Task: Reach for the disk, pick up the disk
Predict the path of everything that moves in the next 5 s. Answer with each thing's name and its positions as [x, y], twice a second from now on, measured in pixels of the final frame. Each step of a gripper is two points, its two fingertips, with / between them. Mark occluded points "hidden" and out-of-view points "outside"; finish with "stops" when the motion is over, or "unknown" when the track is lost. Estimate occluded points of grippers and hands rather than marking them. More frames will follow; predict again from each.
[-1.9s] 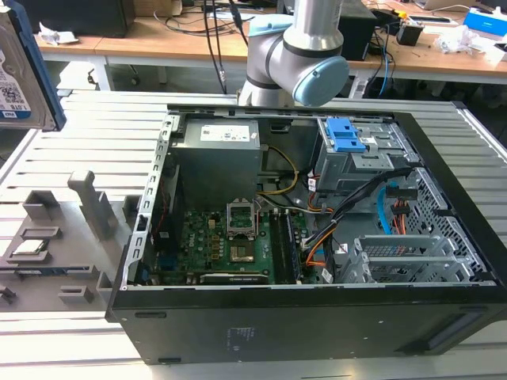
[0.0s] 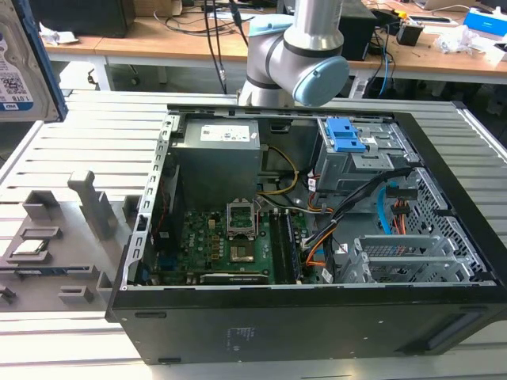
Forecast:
hard disk in blue caddy: [3, 62] [16, 63] [30, 64] [48, 64] [67, 65] [83, 65] [99, 66] [117, 67] [141, 67] [162, 68] [179, 68]
gripper: outside outside outside [15, 29]/[4, 38] [36, 30]/[26, 39] [59, 31]/[50, 39] [76, 31]/[68, 40] [91, 32]/[85, 41] [116, 33]/[111, 41] [142, 34]/[138, 42] [162, 35]/[160, 43]

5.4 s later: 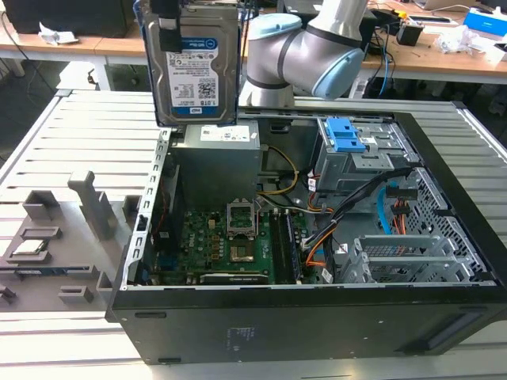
hard disk in blue caddy: [193, 69] [213, 69] [234, 70] [255, 70] [276, 71] [296, 71] [313, 72] [330, 72] [346, 72] [363, 73] [379, 74]
gripper: [174, 35]/[173, 44] [197, 36]/[197, 45] [216, 37]/[216, 45] [239, 38]/[240, 46] [261, 39]/[264, 47] [280, 40]/[284, 48] [300, 41]/[305, 49] [318, 41]/[324, 50] [334, 42]/[340, 51] [351, 43]/[359, 52] [367, 44]/[376, 53]

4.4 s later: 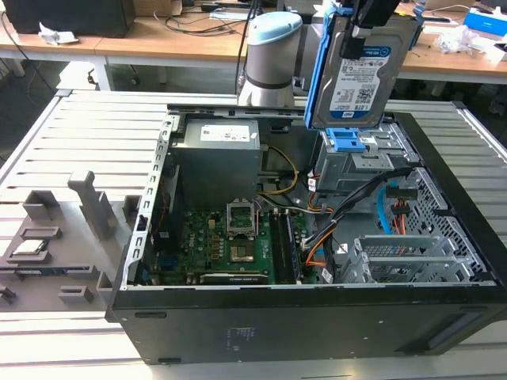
hard disk in blue caddy: [360, 73] [375, 73] [387, 74] [393, 74] [395, 77] [400, 83] [405, 89] [408, 94] [412, 98] [416, 103] [419, 108]
gripper: [346, 43]/[354, 52] [364, 44]/[372, 52] [379, 44]/[388, 53] [381, 44]/[390, 53] [383, 47]/[392, 56] [387, 52]/[397, 62] [391, 58]/[402, 68] [395, 62]/[406, 72] [398, 66]/[410, 77] [401, 70]/[413, 82] [405, 75]/[417, 87]

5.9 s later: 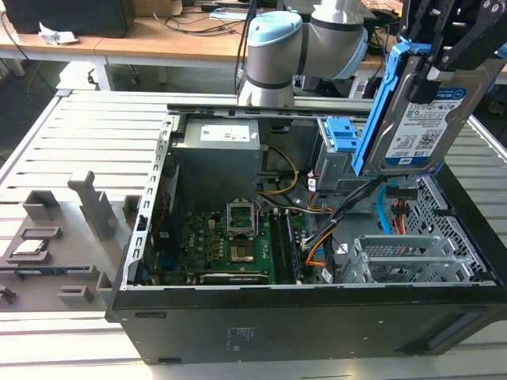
hard disk in blue caddy: [425, 116] [428, 120] [431, 124] [435, 128] [438, 133] [442, 138] [447, 143] [452, 147] [457, 154] [469, 171] [478, 185]
gripper: [411, 82]/[424, 95] [414, 86]/[428, 100] [417, 90]/[431, 103] [420, 93]/[434, 107] [422, 97]/[437, 111] [426, 101]/[441, 116] [429, 105]/[445, 120] [432, 102]/[449, 118] [443, 115]/[461, 133] [455, 130]/[475, 150] [466, 144]/[488, 166]

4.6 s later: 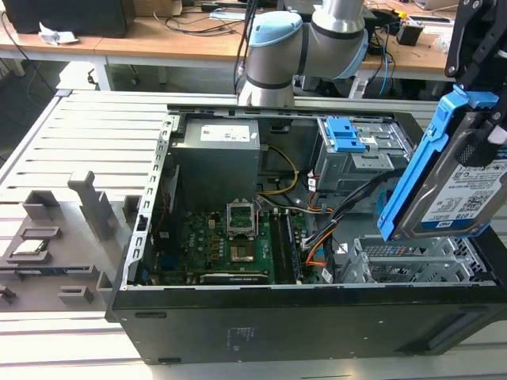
hard disk in blue caddy: [471, 174] [480, 188] [486, 195] [486, 195] [486, 195] [485, 194] [482, 192] [480, 191] [477, 189] [474, 187] [470, 187]
gripper: [458, 134]/[478, 154] [468, 147]/[491, 169] [479, 160]/[503, 184] [488, 171]/outside [482, 163]/[505, 190] [476, 156]/[495, 183] [478, 162]/[496, 188] [472, 154]/[489, 179] [466, 148]/[483, 172] [465, 150]/[481, 173] [463, 153]/[479, 176]

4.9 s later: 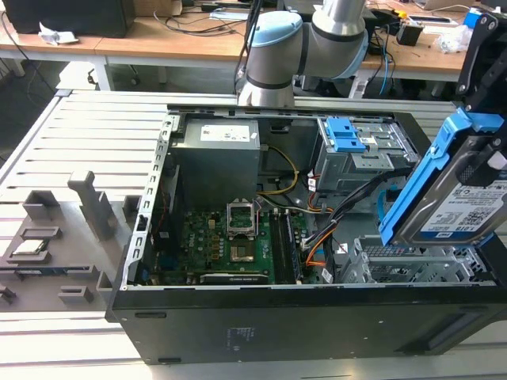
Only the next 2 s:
hard disk in blue caddy: [471, 186] [466, 190] [461, 193] [456, 197] [453, 199]
gripper: [463, 152]/[479, 175] [460, 157]/[475, 180] [454, 165]/[469, 188] [449, 170]/[463, 193] [439, 167]/[452, 189]

